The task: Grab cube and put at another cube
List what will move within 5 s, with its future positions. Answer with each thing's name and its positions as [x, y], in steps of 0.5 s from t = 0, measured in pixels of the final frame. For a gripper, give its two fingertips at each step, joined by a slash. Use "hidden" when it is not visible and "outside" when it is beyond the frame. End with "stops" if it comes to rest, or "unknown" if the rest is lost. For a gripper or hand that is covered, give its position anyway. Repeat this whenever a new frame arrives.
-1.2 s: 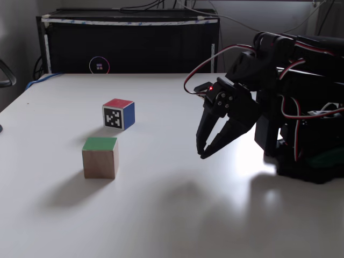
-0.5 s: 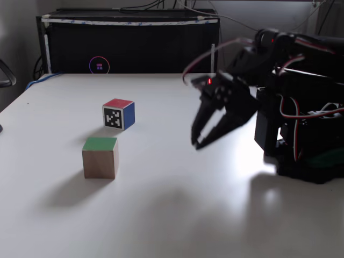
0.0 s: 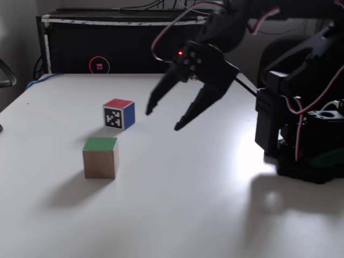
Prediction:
wooden cube with green top: [101, 157] [101, 157] [101, 157] [101, 157] [101, 157] [98, 156] [98, 142] [98, 121] [95, 99] [107, 92] [114, 88]
gripper: [174, 132]/[151, 119] [149, 133]/[102, 120] [126, 137]/[78, 125] [122, 153]/[74, 146] [116, 165]/[70, 160] [112, 169]/[84, 165] [113, 162]/[87, 158] [109, 128]/[85, 120] [105, 112]/[84, 103] [116, 99]/[98, 91] [125, 101]/[109, 95]

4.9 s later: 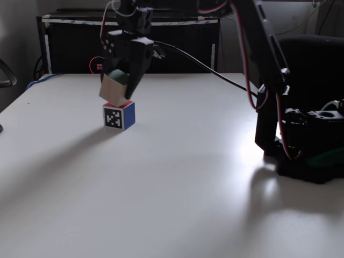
gripper: [123, 98]/[106, 91] [120, 99]/[104, 92] [122, 100]/[106, 93] [124, 102]/[107, 96] [128, 103]/[111, 98] [130, 101]/[108, 94] [131, 95]/[103, 86] [153, 74]/[113, 60] [180, 130]/[150, 109] [191, 151]/[190, 150] [203, 158]/[203, 158]

